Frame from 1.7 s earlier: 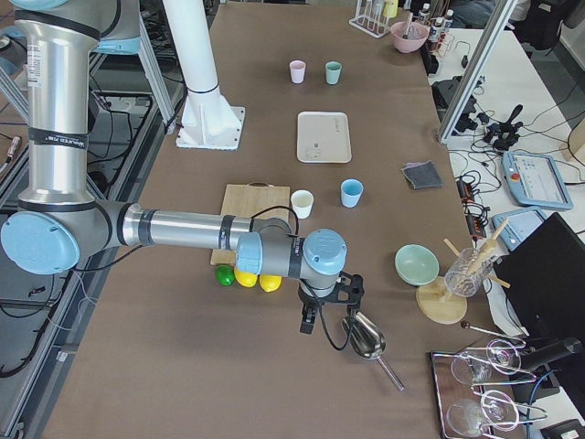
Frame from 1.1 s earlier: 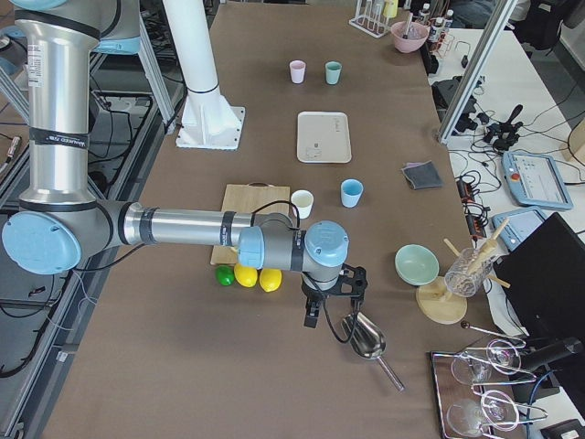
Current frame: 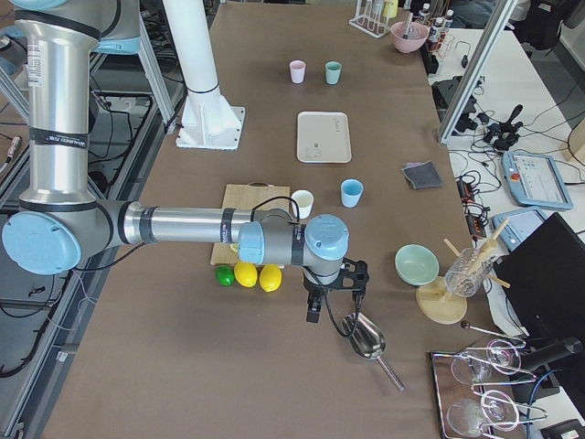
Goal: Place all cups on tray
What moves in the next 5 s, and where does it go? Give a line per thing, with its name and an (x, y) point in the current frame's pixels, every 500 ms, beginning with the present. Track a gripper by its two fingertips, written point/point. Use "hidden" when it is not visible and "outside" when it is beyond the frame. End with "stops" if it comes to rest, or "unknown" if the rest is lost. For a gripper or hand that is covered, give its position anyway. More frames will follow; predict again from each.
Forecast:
robot's left gripper: outside outside outside outside outside/(340, 1) outside/(342, 6) (343, 2)/(343, 9) (334, 20)/(335, 26) (322, 37)/(322, 44) (318, 40)/(318, 46) (312, 44)/(311, 50)
robot's right gripper: (318, 282)/(313, 315) (318, 282)/(313, 314) (320, 278)/(315, 310) (327, 259)/(325, 290) (326, 242)/(327, 273) (333, 211)/(335, 238) (325, 193)/(325, 216) (312, 193)/(312, 216) (305, 197)/(305, 219) (297, 206)/(298, 220) (301, 205)/(301, 206)

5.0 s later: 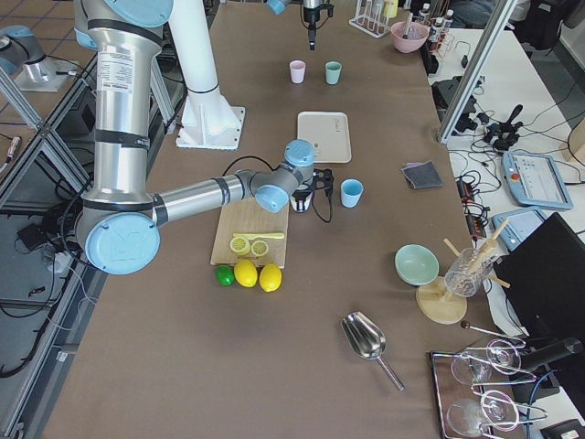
cream cup: (301, 198) (308, 178) (316, 158) (315, 149) (314, 141) (314, 135) (314, 134) (315, 137) (315, 140) (315, 140) hidden
pink cup: (297, 71) (297, 71) (297, 71) (300, 70) (304, 70) (309, 74) hidden hidden hidden hidden hidden
robot's left gripper: (312, 44)/(311, 50) (301, 53)/(300, 60) (301, 61)/(299, 68) (300, 66)/(300, 67) (304, 68)/(304, 68) (312, 75)/(312, 75) (305, 87)/(305, 88) (302, 102)/(302, 102) (305, 107)/(306, 108) (309, 111)/(309, 112) (311, 110)/(312, 113)
robot's right gripper: (301, 205)/(301, 206) (308, 191)/(308, 191) (316, 165)/(316, 166) (318, 153)/(318, 154) (313, 145)/(313, 146) (313, 137)/(313, 137) (315, 139)/(315, 139) (315, 144)/(315, 145) (322, 133)/(322, 143) (339, 124)/(338, 144) (355, 146)/(355, 167)

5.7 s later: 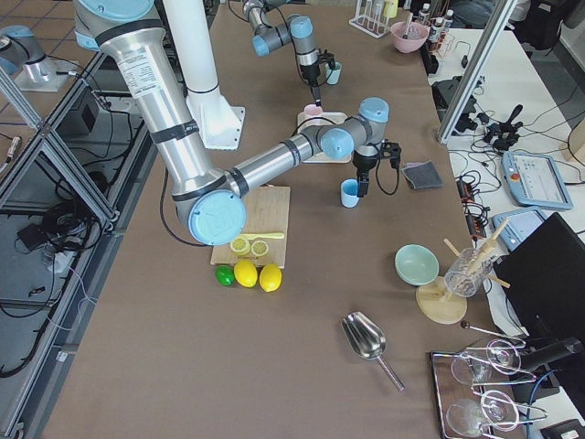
blue cup: (351, 193) (352, 189) (353, 185) (356, 160) (355, 144) (352, 139) (348, 136) (345, 138) (341, 139) stops
green cup: (333, 72) (333, 72) (333, 72) (333, 72) (333, 72) (333, 72) (333, 72) (333, 72) (333, 72) (334, 80) (336, 91)
robot's left gripper: (316, 95)/(319, 104) (327, 73)/(329, 82) (341, 51)/(341, 60) (346, 38)/(344, 49) (344, 39)/(341, 49) (342, 56)/(341, 65) (339, 59)/(338, 68) (337, 58)/(335, 67) (335, 63)/(335, 67) (335, 65)/(335, 65) (339, 72)/(339, 72)
robot's right gripper: (357, 177)/(358, 197) (348, 189)/(350, 206) (352, 196)/(353, 202) (358, 169)/(358, 170) (355, 142)/(355, 142) (349, 140)/(349, 141) (350, 136)/(350, 136) (343, 137)/(343, 137) (340, 141)/(340, 141) (342, 144)/(342, 147) (351, 129)/(352, 146)

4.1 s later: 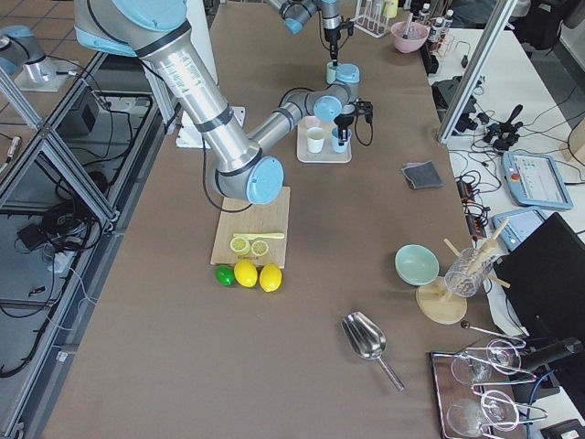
green cup: (333, 72) (335, 83) (337, 94) (338, 105) (334, 115) stops
robot's left gripper: (335, 65)/(335, 65) (336, 65)/(336, 65) (338, 78)/(338, 78) (336, 99)/(336, 100) (333, 108)/(334, 108) (343, 81)/(346, 89) (361, 39)/(362, 48) (365, 9)/(365, 18) outside/(354, 6) outside outside
robot's right gripper: (341, 143)/(341, 144) (343, 141)/(344, 147) (354, 129)/(355, 147) (364, 147)/(365, 166) (364, 158)/(367, 177) (365, 164)/(368, 185) (374, 173)/(377, 195) (373, 188)/(375, 211) (370, 207)/(372, 230) (352, 241)/(351, 268) (341, 255)/(335, 284)

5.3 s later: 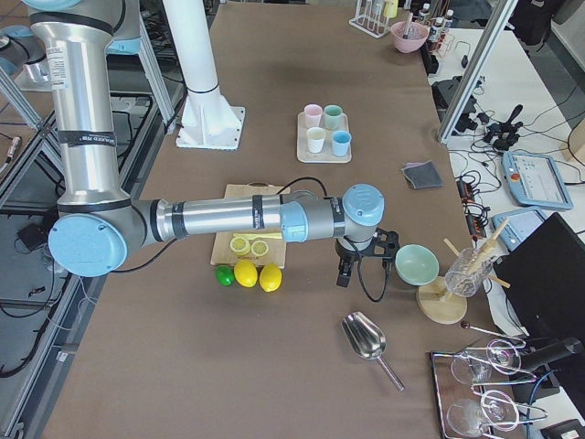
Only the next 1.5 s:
robot's right gripper: (348, 251)/(342, 281) (348, 252)/(344, 282) (344, 265)/(342, 296) (344, 270)/(341, 301)

